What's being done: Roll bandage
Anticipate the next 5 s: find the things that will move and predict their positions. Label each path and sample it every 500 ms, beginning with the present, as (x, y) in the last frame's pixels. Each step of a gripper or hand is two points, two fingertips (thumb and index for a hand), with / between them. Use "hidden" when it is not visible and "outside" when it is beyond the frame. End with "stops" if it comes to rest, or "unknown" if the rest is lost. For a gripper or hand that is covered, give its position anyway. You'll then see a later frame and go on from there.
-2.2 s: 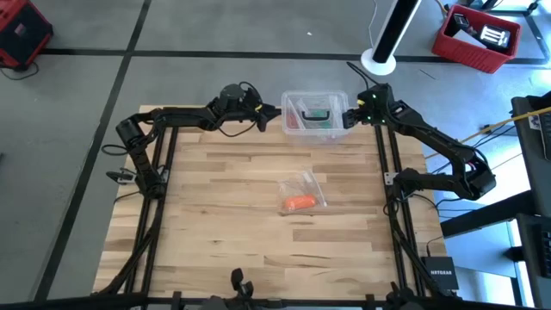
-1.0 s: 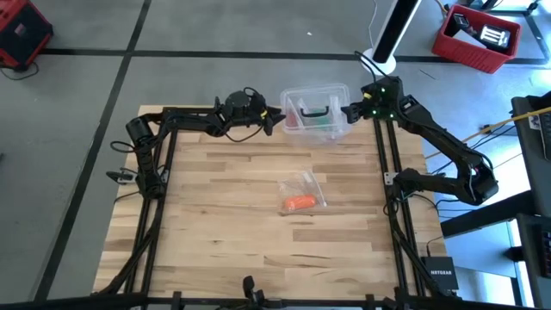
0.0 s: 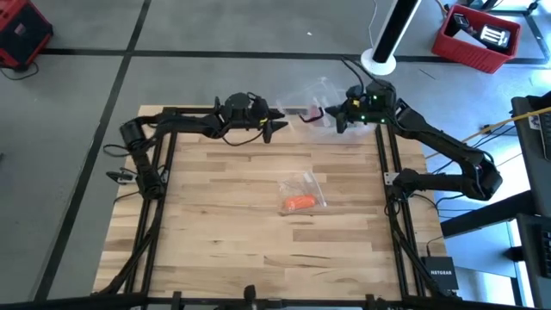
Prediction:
clear lid with black handle: (309, 105) (279, 121) (255, 146) (242, 165) (243, 172) (243, 177) stops
orange bandage roll in clear bag: (301, 195) (301, 195) (301, 195) (301, 195) (301, 195) (301, 195) (301, 195) (295, 195) (291, 194) (302, 181) (317, 164)
hand on the left: outside outside outside outside outside (36, 30)/(38, 38) (86, 15)/(87, 23) outside outside outside outside
robot's left gripper: (285, 118)/(288, 125) (246, 116)/(248, 127) (219, 127)/(222, 138) (222, 130)/(225, 141) (230, 145)/(231, 156) (248, 160)/(249, 170) (279, 175)/(280, 185) (283, 186)/(284, 194) (281, 187)/(282, 195) (280, 186)/(281, 195) (266, 170)/(266, 181)
robot's right gripper: (326, 109)/(327, 109) (301, 128)/(302, 127) (263, 160)/(263, 159) (259, 173)/(259, 165) (262, 191)/(263, 176) (307, 192)/(309, 177) (333, 200)/(335, 186) (316, 201)/(316, 187) (305, 197)/(305, 187) (299, 195)/(299, 194) (316, 151)/(316, 151)

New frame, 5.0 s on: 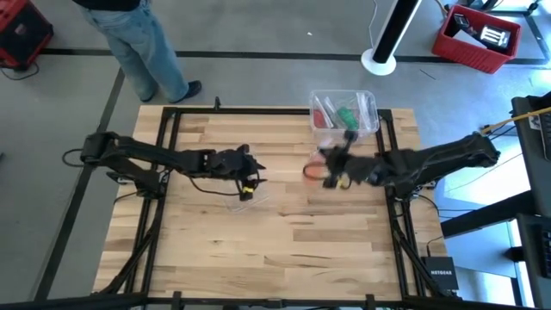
orange bandage roll in clear bag: (317, 164) (325, 133) (332, 102) (342, 102) (343, 103) (341, 104) (341, 110) (342, 112) stops
hand on the left: outside outside outside (169, 13)/(164, 20) outside outside (237, 2)/(233, 5) (255, 9)/(252, 15) (283, 17)/(276, 30) (323, 34)/(315, 47) (366, 53)/(358, 65)
robot's left gripper: (266, 170)/(266, 181) (263, 171)/(263, 182) (263, 171)/(264, 181) (263, 171)/(264, 182) (263, 172)/(263, 183) (263, 172)/(263, 183) (263, 172)/(264, 183) (262, 171)/(263, 182) (228, 155)/(232, 164) (219, 148)/(222, 154) (215, 144)/(219, 149)
robot's right gripper: (316, 151)/(316, 151) (341, 93)/(341, 93) (344, 89)/(345, 89) (350, 121)/(350, 121) (350, 129)/(355, 120) (335, 100)/(344, 95) (334, 113)/(341, 109) (332, 107)/(339, 104) (310, 145)/(313, 138) (288, 205)/(286, 195) (269, 211)/(267, 202)

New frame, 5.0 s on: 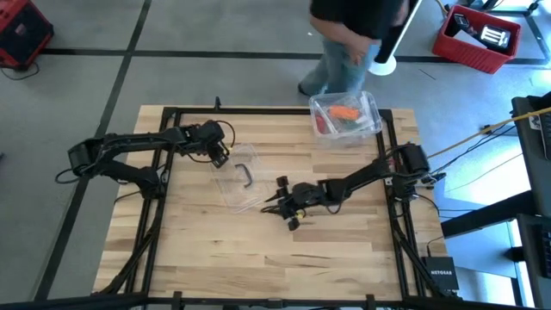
clear lid with black handle: (243, 177) (243, 178) (244, 178) (254, 171) (267, 157) (265, 162) (264, 150) (259, 128) (253, 121) (248, 116) (253, 128)
clear plastic first aid box: (345, 119) (345, 119) (345, 119) (345, 119) (345, 119) (345, 119) (345, 119) (345, 119) (345, 119) (329, 131) (314, 142)
orange bandage roll in clear bag: (344, 114) (344, 114) (344, 114) (344, 114) (344, 114) (344, 114) (344, 114) (344, 114) (344, 114) (331, 125) (318, 136)
hand on the left: (366, 53)/(358, 65) (403, 62)/(393, 72) (439, 71)/(429, 79) outside outside outside outside (410, 6)/(397, 9) outside outside outside
robot's left gripper: (215, 144)/(219, 149) (218, 148)/(221, 154) (222, 152)/(225, 158) (234, 157)/(236, 164) (248, 171)/(247, 181) (255, 167)/(252, 180) (257, 173)/(256, 174) (253, 149)/(253, 149) (245, 148)/(245, 148) (242, 147)/(242, 147) (238, 153)/(238, 153)
robot's right gripper: (269, 211)/(267, 202) (267, 206)/(264, 198) (267, 203)/(266, 201) (277, 199)/(277, 199) (281, 181)/(281, 181) (279, 184)/(279, 184) (282, 181)/(283, 176) (328, 138)/(332, 128) (341, 139)/(343, 130) (325, 146)/(326, 144) (295, 174)/(296, 168)

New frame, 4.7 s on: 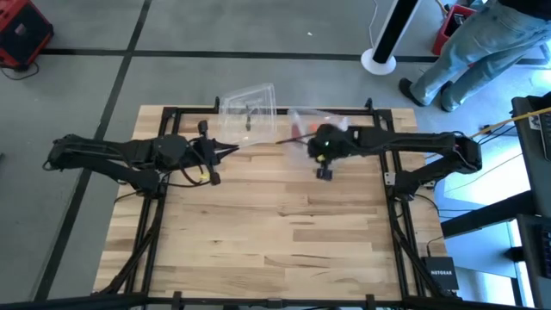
clear lid with black handle: (247, 115) (256, 136) (266, 156) (273, 155) (279, 133) (283, 131) (282, 132) (282, 133) (287, 128) (301, 121) (315, 131)
clear plastic first aid box: (319, 139) (311, 144) (304, 149) stops
orange bandage roll in clear bag: (323, 133) (315, 138) (308, 143) (303, 147) stops
hand on the right: outside outside outside (484, 80)/(486, 87) (477, 74)/(481, 81) (471, 70)/(475, 78) (471, 72)/(475, 80) (467, 74)/(472, 82) (464, 80)/(468, 88) (444, 67)/(447, 75) (416, 70)/(420, 78)
robot's left gripper: (238, 147)/(238, 147) (238, 155)/(238, 155) (230, 182)/(230, 182) (233, 187)/(233, 187) (243, 170)/(243, 170) (247, 167)/(247, 167) (247, 168)/(247, 168) (247, 169)/(247, 169) (239, 138)/(240, 150) (224, 137)/(227, 150) (227, 146)/(229, 158)
robot's right gripper: (311, 157)/(312, 156) (298, 175)/(299, 163) (317, 155)/(320, 138) (308, 155)/(310, 137) (293, 160)/(302, 145) (277, 156)/(287, 144) (273, 143)/(281, 132) (277, 136)/(279, 134) (283, 130)/(285, 128) (304, 109)/(305, 107) (324, 129)/(324, 127)

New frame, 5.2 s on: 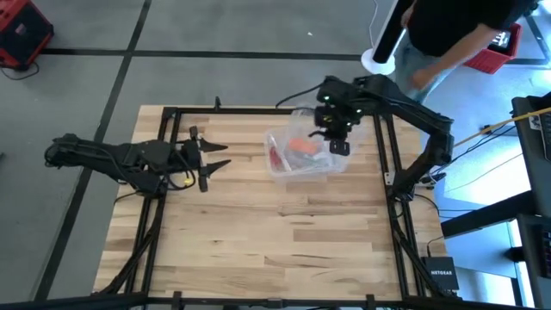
clear lid with black handle: (322, 138) (303, 149) (302, 153) (303, 156) (303, 157) (302, 158) (302, 159) (300, 157) stops
hand on the left: (406, 21)/(402, 27) (388, 36)/(383, 42) (394, 29)/(387, 36) (409, 31)/(401, 36) outside outside outside outside outside outside outside
hand on the right: (411, 81)/(415, 89) (401, 104)/(408, 112) (410, 114)/(416, 124) (476, 91)/(481, 100) (485, 82)/(489, 91) (476, 80)/(479, 89) (468, 77)/(472, 86) outside outside outside outside
robot's left gripper: (228, 148)/(231, 160) (229, 149)/(232, 161) (231, 150)/(233, 162) (233, 153)/(236, 165) (234, 153)/(236, 165) (235, 153)/(237, 165) (234, 153)/(237, 165) (234, 154)/(237, 165) (238, 157)/(240, 169) (235, 154)/(237, 166) (225, 160)/(225, 164)
robot's right gripper: (326, 141)/(326, 139) (302, 143)/(302, 141) (300, 151)/(300, 149) (302, 153)/(302, 151) (307, 150)/(308, 147) (309, 156)/(310, 154) (302, 155)/(303, 153) (302, 156)/(302, 154) (297, 159)/(298, 152) (309, 148)/(312, 135) (329, 154)/(332, 143)

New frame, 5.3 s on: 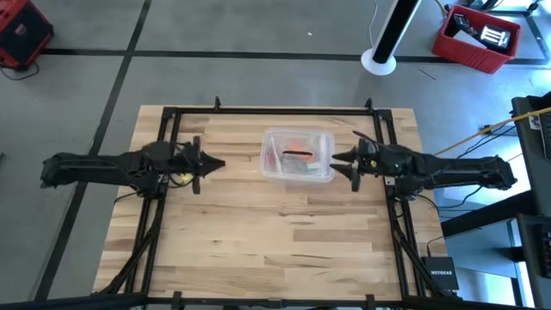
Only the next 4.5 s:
robot's left gripper: (225, 163)/(225, 164) (220, 167)/(220, 167) (215, 167)/(215, 167) stops
robot's right gripper: (330, 165)/(332, 157) (337, 166)/(337, 165) (341, 169)/(341, 168) stops

